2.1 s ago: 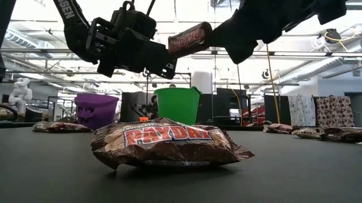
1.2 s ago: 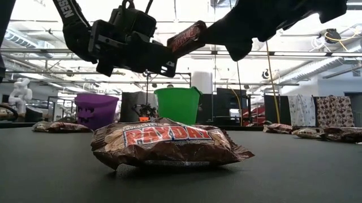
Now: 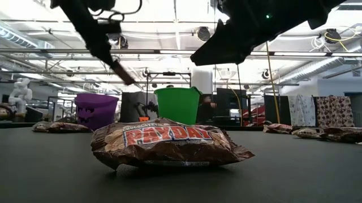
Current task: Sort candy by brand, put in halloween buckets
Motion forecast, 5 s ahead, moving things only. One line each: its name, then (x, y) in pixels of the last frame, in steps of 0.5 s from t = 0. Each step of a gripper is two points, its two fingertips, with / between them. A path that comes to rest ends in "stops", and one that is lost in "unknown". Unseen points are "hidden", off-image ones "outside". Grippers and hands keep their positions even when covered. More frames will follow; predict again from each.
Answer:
brown PayDay candy bar: (122, 72) (100, 87) hidden hidden hidden hidden hidden hidden hidden hidden hidden
left gripper: (114, 66)/(116, 64) (97, 85)/(99, 84) (88, 90)/(90, 88) (90, 75)/(93, 73) (60, 89)/(62, 86) (30, 102)/(31, 100) (0, 116)/(0, 113) (0, 130)/(0, 125) (0, 140)/(0, 134) (0, 143)/(0, 140) (0, 144)/(0, 141)
right gripper: (191, 58)/(195, 64) (191, 66)/(197, 70) (191, 67)/(197, 72) (191, 68)/(197, 73) (190, 68)/(197, 73) (190, 67)/(196, 73) (190, 67)/(196, 73) (189, 65)/(196, 72) stops

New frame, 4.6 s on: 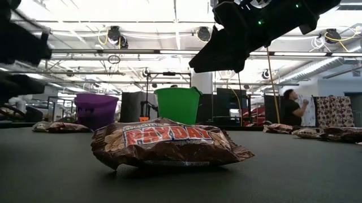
brown PayDay candy bar: hidden hidden hidden (69, 72) (87, 72) (99, 85) (102, 92) hidden hidden hidden hidden
left gripper: (0, 144)/(0, 141) (0, 144)/(0, 141) (0, 122)/(0, 120) (55, 90)/(53, 87) (104, 72)/(102, 69) (111, 85)/(110, 83) (107, 94)/(106, 92) (112, 87)/(112, 85) (125, 78)/(127, 75) (129, 77)/(131, 74) (130, 78)/(132, 74)
right gripper: (189, 64)/(195, 72) (189, 64)/(195, 72) (189, 63)/(195, 71) (188, 62)/(194, 70) (188, 62)/(194, 70) (190, 67)/(196, 73) (209, 81)/(215, 83) (244, 101)/(253, 100) (267, 114)/(277, 112) (279, 122)/(287, 117) (279, 129)/(286, 128)

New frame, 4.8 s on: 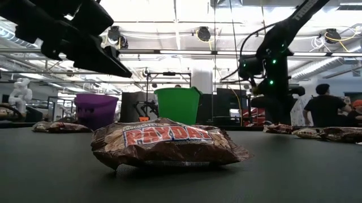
brown PayDay candy bar: (281, 129) (281, 129) (278, 123) (250, 107) (210, 81) (193, 69) (192, 67) (192, 65) (192, 64) (191, 65) (171, 70)
left gripper: (130, 78)/(132, 74) (131, 78)/(132, 74) (132, 77)/(133, 73) (127, 58)/(136, 59) (149, 55)/(153, 52) (169, 59)/(167, 51) (173, 52)/(172, 45) (174, 54)/(174, 46) (177, 54)/(178, 47) (180, 53)/(181, 48) (166, 58)/(166, 54)
right gripper: (277, 126)/(287, 125) (281, 134)/(285, 131) (277, 128)/(282, 126) (253, 109)/(257, 106) (212, 82)/(215, 78) (193, 71)/(196, 67) (191, 69)/(195, 65) (190, 67)/(194, 63) (190, 66)/(194, 62) (191, 67)/(196, 66) (194, 75)/(200, 80)

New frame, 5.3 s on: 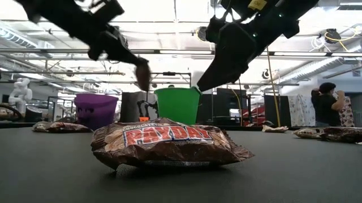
brown PayDay candy bar: (143, 76) (106, 80) hidden hidden hidden hidden hidden hidden hidden hidden hidden
left gripper: (144, 65)/(145, 61) (107, 71)/(110, 69) (111, 70)/(118, 65) (114, 69)/(126, 60) (124, 72)/(139, 61) (161, 92)/(169, 83) (189, 111)/(191, 104) (189, 119)/(186, 115) (188, 128)/(181, 126) (180, 120)/(177, 119) (146, 71)/(147, 69)
right gripper: (197, 85)/(201, 91) (199, 88)/(202, 93) (198, 88)/(202, 93) (198, 88)/(202, 94) (198, 89)/(203, 95) (203, 93)/(208, 98) (207, 96)/(211, 101) (208, 97)/(212, 101) (208, 98)/(213, 102) stops

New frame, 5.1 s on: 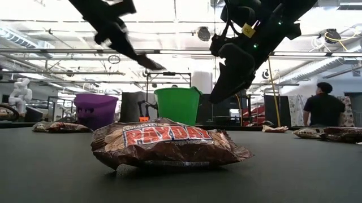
brown PayDay candy bar: (149, 63) (117, 65) (106, 87) hidden hidden hidden hidden hidden hidden hidden hidden
left gripper: (140, 61)/(141, 59) (110, 61)/(112, 60) (100, 83)/(102, 82) (92, 87)/(94, 85) (90, 88)/(93, 86) (117, 79)/(120, 76) (116, 50)/(125, 49) (109, 44)/(121, 47) (117, 54)/(124, 48) (131, 59)/(129, 37) (142, 53)/(139, 37)
right gripper: (210, 100)/(214, 103) (189, 78)/(196, 85) (187, 105)/(195, 109) (186, 101)/(194, 106) (203, 95)/(210, 98) (289, 78)/(294, 74) outside outside outside outside outside

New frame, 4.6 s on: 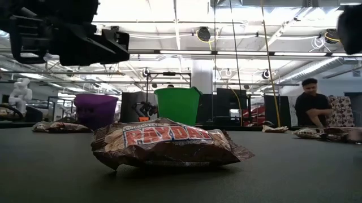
brown PayDay candy bar: (357, 139) (266, 84) (192, 42) (187, 52) (188, 54) (184, 60) (143, 67) (105, 84) hidden hidden hidden
left gripper: (129, 58)/(129, 36) (145, 52)/(141, 37) (161, 48)/(155, 39) (175, 50)/(173, 41) (179, 43)/(180, 37) (178, 50)/(179, 47) (141, 59)/(143, 56) (106, 76)/(108, 75) (107, 94)/(110, 93) (111, 90)/(119, 86) (115, 80)/(130, 75)
right gripper: outside outside (198, 48)/(201, 44) (191, 57)/(196, 54) (192, 58)/(196, 55) (194, 58)/(197, 59) (198, 67)/(201, 71) (201, 73)/(204, 77) (204, 77)/(207, 81) (237, 92)/(243, 92) (277, 110)/(287, 106)

